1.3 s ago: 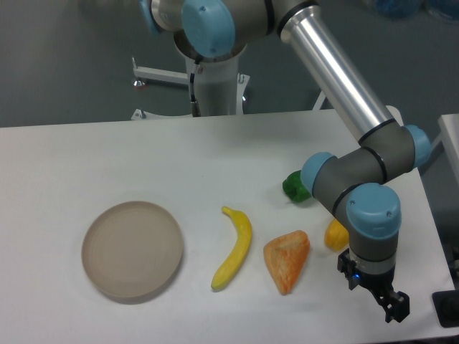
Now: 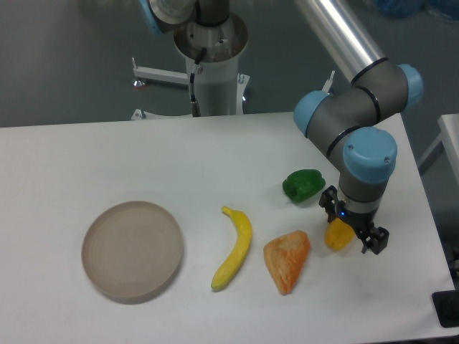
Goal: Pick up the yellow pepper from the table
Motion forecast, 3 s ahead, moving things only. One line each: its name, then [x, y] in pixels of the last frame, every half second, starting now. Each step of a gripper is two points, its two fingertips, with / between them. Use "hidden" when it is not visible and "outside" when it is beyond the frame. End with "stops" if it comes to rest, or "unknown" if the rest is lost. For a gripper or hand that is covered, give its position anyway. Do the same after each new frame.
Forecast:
yellow pepper: [340, 232] [340, 232] [340, 232] [340, 232] [340, 232] [340, 233] [315, 240]
gripper: [366, 246]/[334, 219] [357, 236]/[327, 210] [360, 237]/[330, 211] [359, 233]/[329, 209] [354, 231]/[334, 217] [358, 232]/[341, 220] [330, 243]/[311, 227]

